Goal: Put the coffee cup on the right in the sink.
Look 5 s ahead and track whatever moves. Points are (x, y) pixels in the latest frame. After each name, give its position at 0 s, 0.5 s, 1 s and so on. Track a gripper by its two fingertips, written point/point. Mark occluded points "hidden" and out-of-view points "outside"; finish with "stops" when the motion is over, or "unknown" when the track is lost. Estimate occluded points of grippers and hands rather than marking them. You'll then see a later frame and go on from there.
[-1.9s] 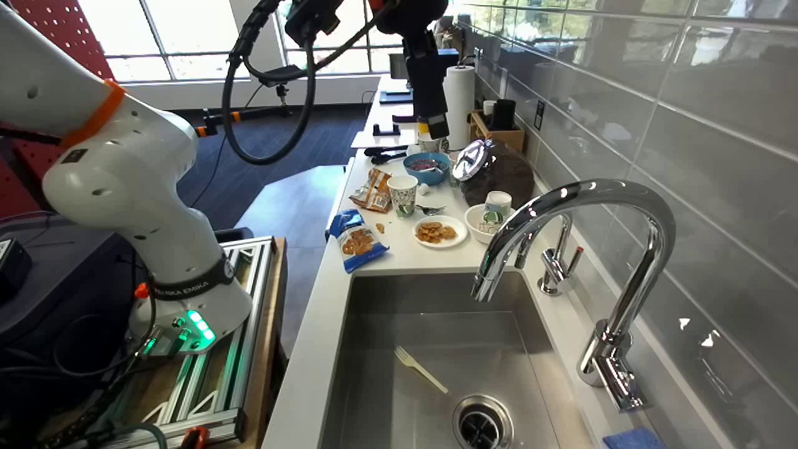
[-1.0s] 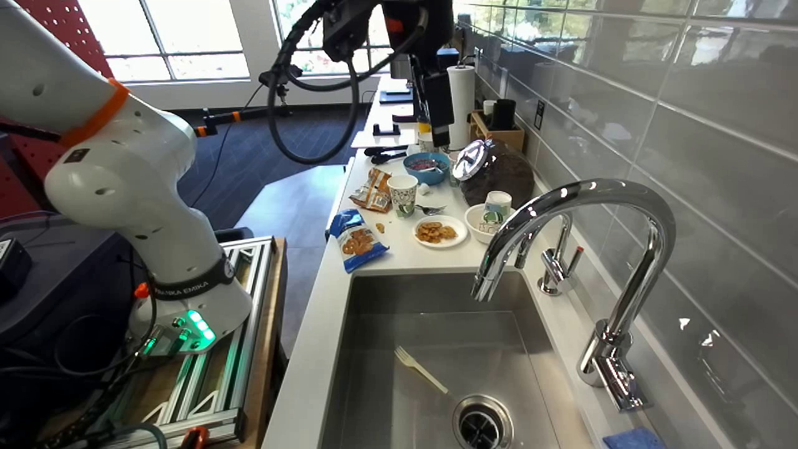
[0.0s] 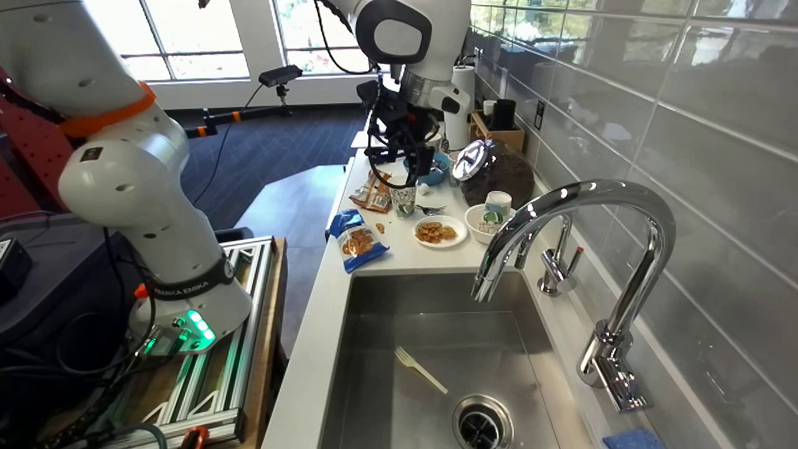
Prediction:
white paper cup with green pattern: (403, 196) (403, 196) (403, 196) (403, 196) (403, 196) (403, 196) (404, 195) (405, 193) (405, 181) (404, 164) (406, 150)
gripper: (410, 187)/(391, 164) (408, 187)/(389, 165) (416, 182)/(399, 162) (411, 191)/(401, 171) (410, 202)/(404, 181) (415, 200)/(410, 180) (414, 197)/(410, 184) (413, 190)/(412, 188) (413, 177)/(412, 176) (400, 163)/(400, 162) (403, 142)/(403, 141)

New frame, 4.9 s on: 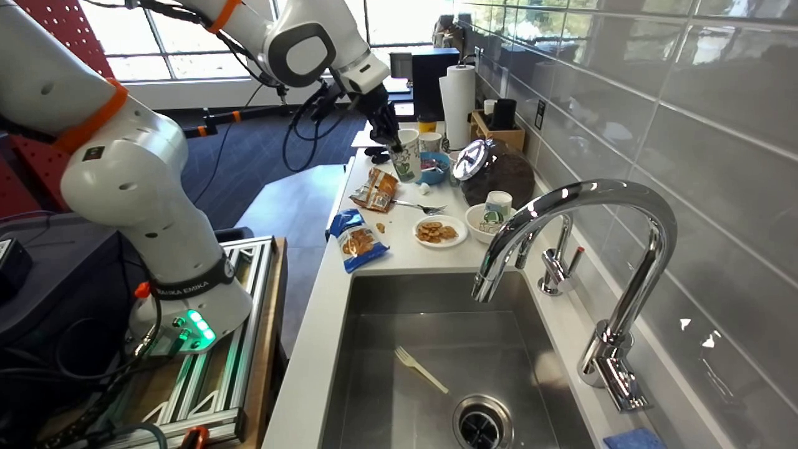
white paper cup with green pattern: (404, 155) (420, 150) (452, 171) (473, 201) (469, 249) (461, 288) (461, 293) (468, 294) (474, 305) (480, 315) (484, 318)
gripper: (399, 152)/(399, 151) (402, 140)/(403, 138) (439, 149)/(440, 148) (455, 202)/(456, 201) (454, 248)/(456, 247) (446, 289)/(447, 288) (445, 295)/(446, 294) (458, 295)/(460, 294) (462, 312)/(463, 311) (469, 316)/(470, 315) (473, 321)/(474, 319)

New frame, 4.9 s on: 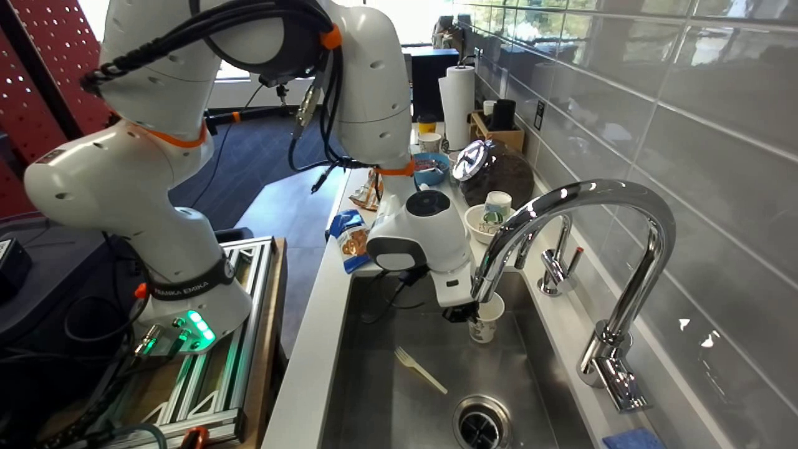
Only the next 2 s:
gripper: (474, 319)/(475, 318) (471, 324)/(476, 315) (465, 314)/(481, 288) (435, 304)/(453, 275) (421, 274)/(429, 247)

